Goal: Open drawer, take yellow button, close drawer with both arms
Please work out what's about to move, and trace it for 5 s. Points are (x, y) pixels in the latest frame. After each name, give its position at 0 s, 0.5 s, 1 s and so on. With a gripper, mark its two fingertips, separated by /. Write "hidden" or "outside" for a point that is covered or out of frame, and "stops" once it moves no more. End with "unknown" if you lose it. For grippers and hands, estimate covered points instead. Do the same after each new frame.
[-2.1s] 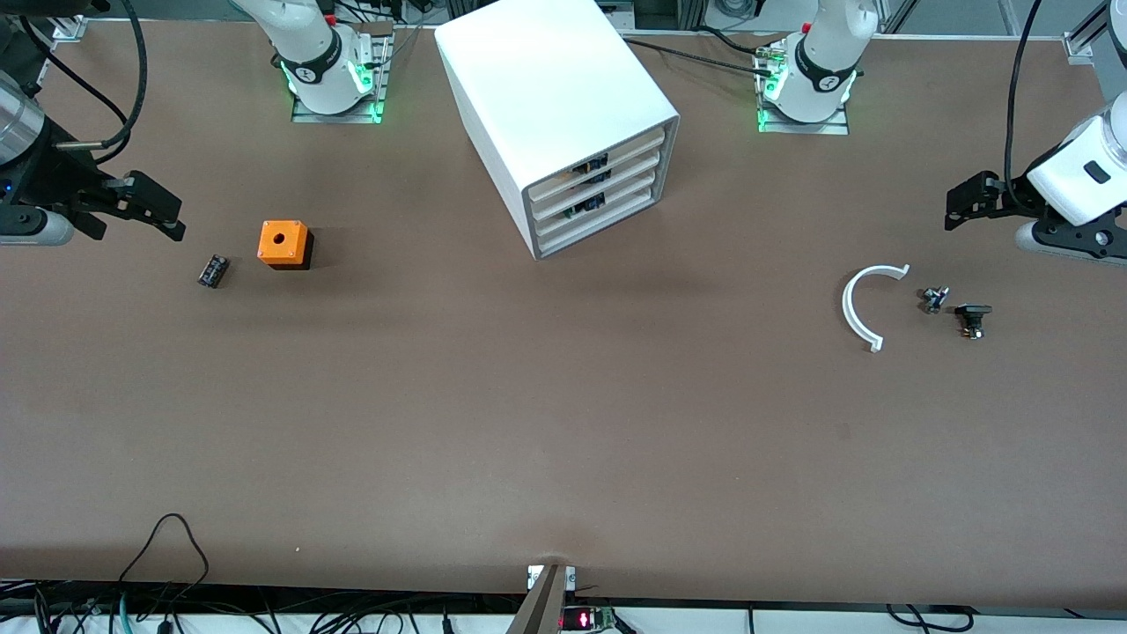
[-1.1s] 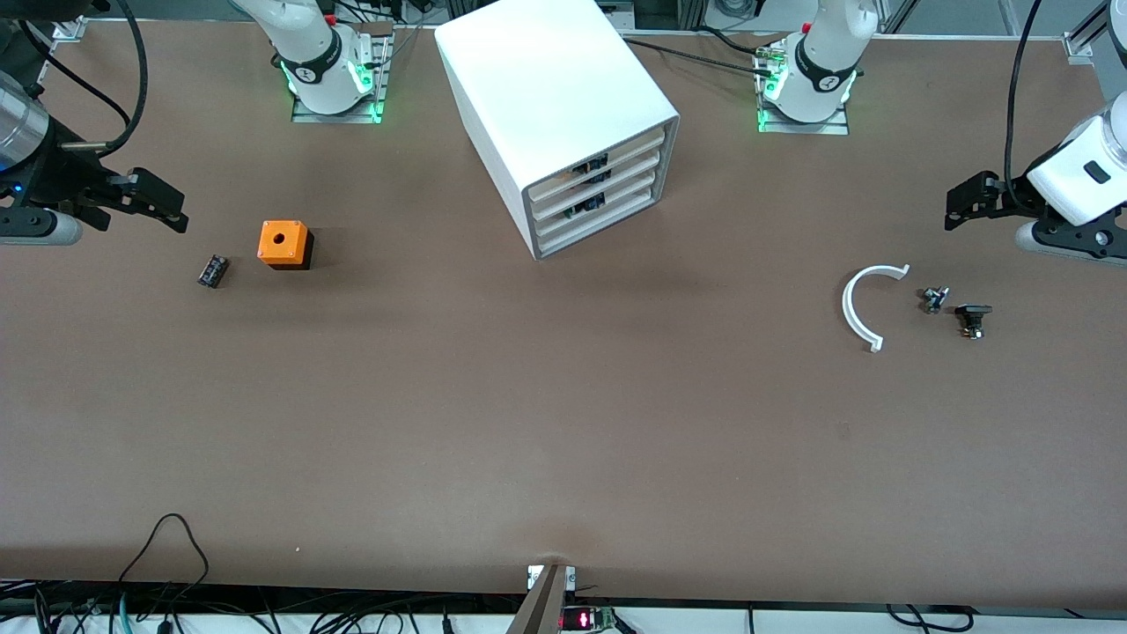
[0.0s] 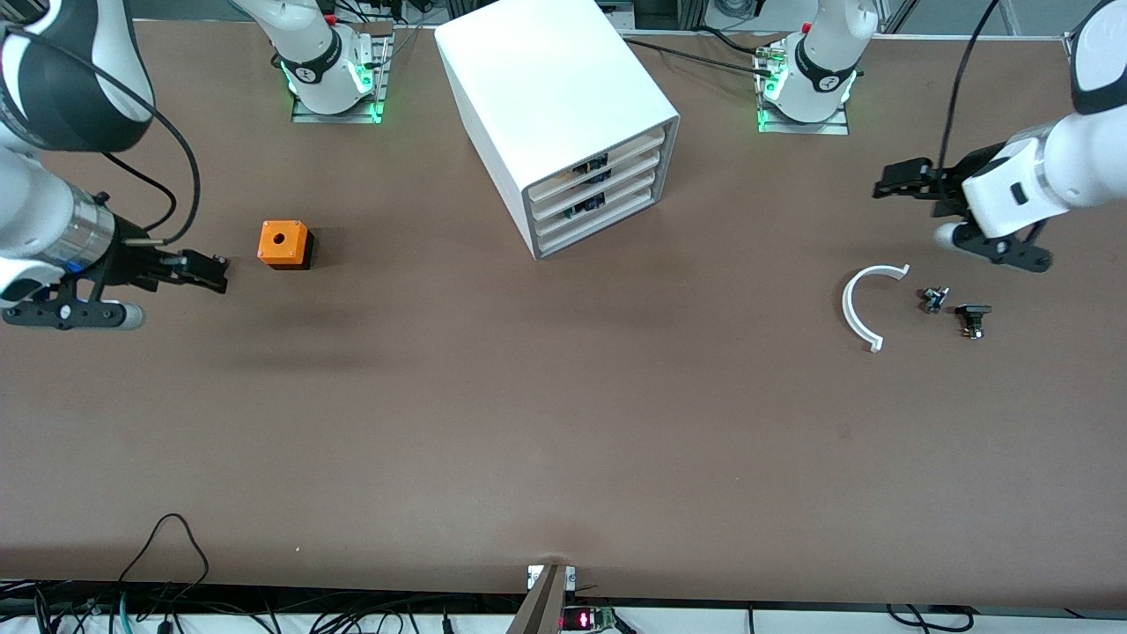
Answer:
white drawer: (572, 115) (572, 115) (572, 115) (572, 115) (572, 115) (572, 115) (572, 115) (575, 119) (592, 148) (620, 193) (628, 206)
yellow push button: (586, 166) (586, 166) (586, 166) (586, 166) (586, 166) (586, 166) (586, 166) (588, 169) (604, 193) (637, 237) (644, 252)
robot's left gripper: (879, 191)/(934, 209) (806, 185)/(838, 214) (754, 189)/(770, 225) (686, 161)/(692, 196) (662, 154)/(666, 181) (633, 151)/(635, 170) (619, 137)/(620, 153) (616, 142)/(616, 145) (635, 172)/(635, 175) (670, 216)/(671, 218) (682, 238)/(683, 245)
robot's right gripper: (157, 284)/(220, 286) (185, 308)/(245, 309) (200, 324)/(258, 325) (226, 330)/(283, 332) (278, 325)/(333, 335) (335, 324)/(390, 338) (402, 325)/(455, 341) (452, 319)/(502, 340) (471, 319)/(520, 341) (478, 312)/(526, 339) (509, 287)/(555, 318)

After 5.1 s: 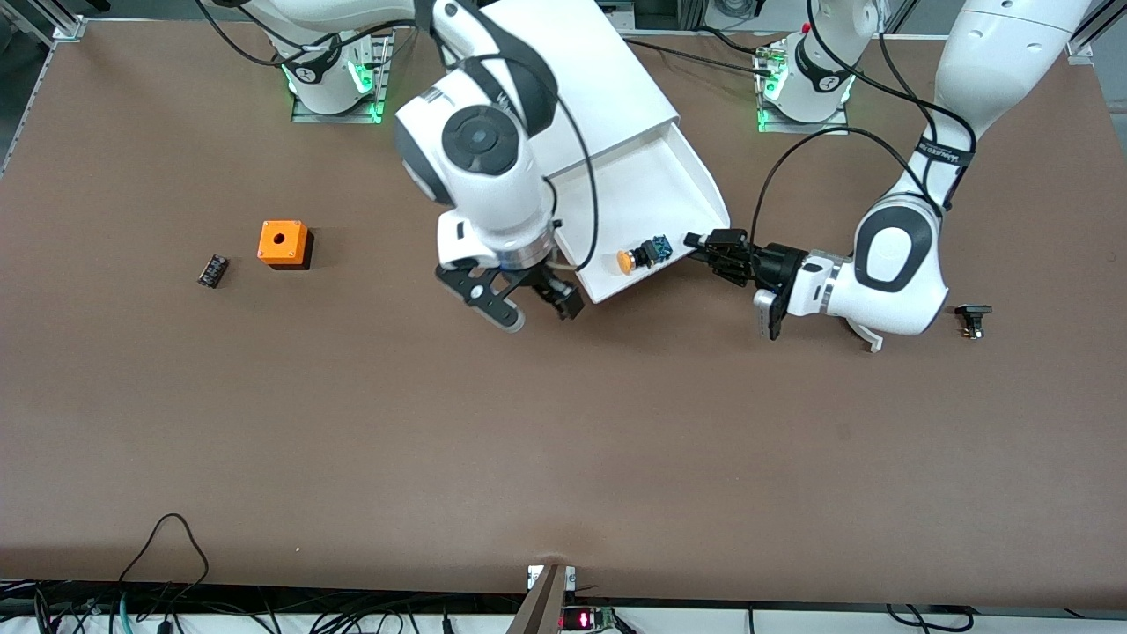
white drawer: (629, 208) (629, 208) (629, 208) (629, 208) (629, 208) (629, 208) (629, 208) (629, 208) (629, 208) (628, 207) (616, 188)
yellow push button: (645, 254) (645, 254) (645, 254) (645, 254) (645, 254) (636, 256) (622, 261) (608, 266) (515, 317) (413, 368) (345, 392)
robot's left gripper: (684, 239)/(687, 249) (737, 236)/(747, 266) (782, 231)/(811, 259) (851, 248)/(906, 274) (881, 258)/(944, 284) (875, 267)/(940, 283) (836, 289)/(900, 286) (780, 322)/(837, 304) (708, 318)/(755, 293) (663, 292)/(708, 267) (639, 266)/(684, 244)
robot's right gripper: (516, 283)/(561, 315) (563, 251)/(610, 283) (602, 227)/(641, 265) (629, 233)/(659, 272) (638, 232)/(666, 270) (651, 243)/(664, 259) (655, 236)/(669, 253) (617, 249)/(633, 265) (522, 295)/(543, 309) (401, 354)/(423, 362) (318, 375)/(341, 377)

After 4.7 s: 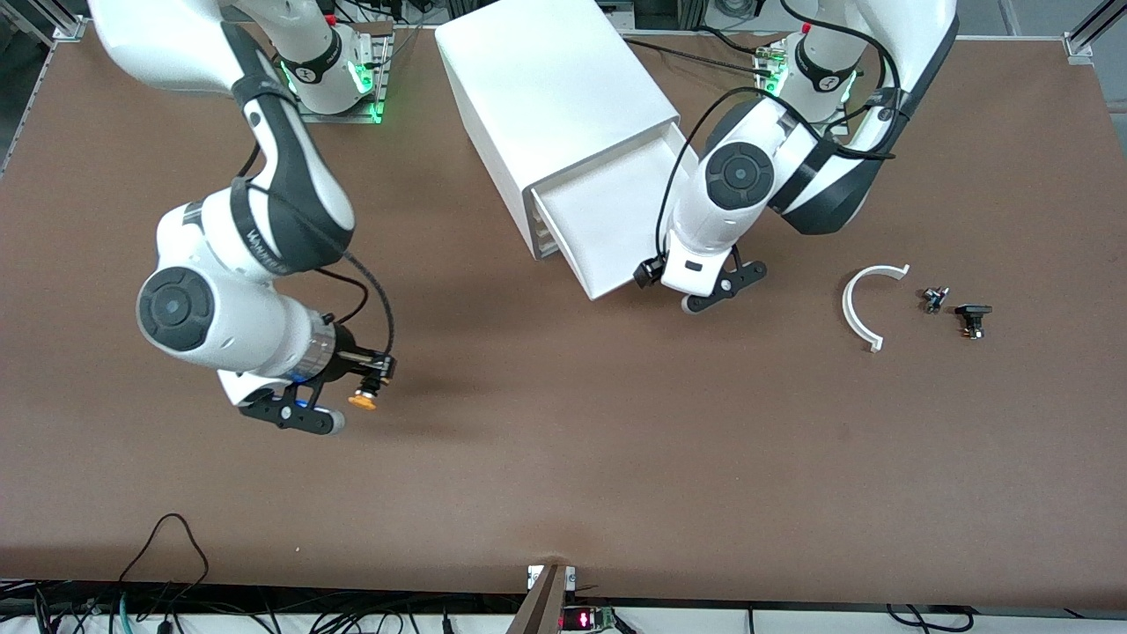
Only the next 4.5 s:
white drawer: (627, 206) (606, 172) (586, 137) (572, 115) stops
yellow push button: (368, 387) (324, 397) (281, 406) (254, 412) stops
robot's left gripper: (650, 279)/(694, 256) (627, 251)/(672, 230) (605, 222)/(651, 204) (589, 194)/(635, 178) (586, 188)/(631, 171) (595, 207)/(641, 189) (661, 243)/(715, 233) (748, 273)/(810, 280) (855, 278)/(920, 296) (919, 259)/(990, 274)
robot's right gripper: (364, 364)/(387, 370) (281, 389)/(303, 390) (247, 400)/(268, 399) (240, 400)/(266, 399) (218, 405)/(265, 402) (175, 385)/(229, 383) (122, 330)/(187, 329) (58, 246)/(133, 251) (58, 177)/(138, 181) (85, 170)/(161, 176)

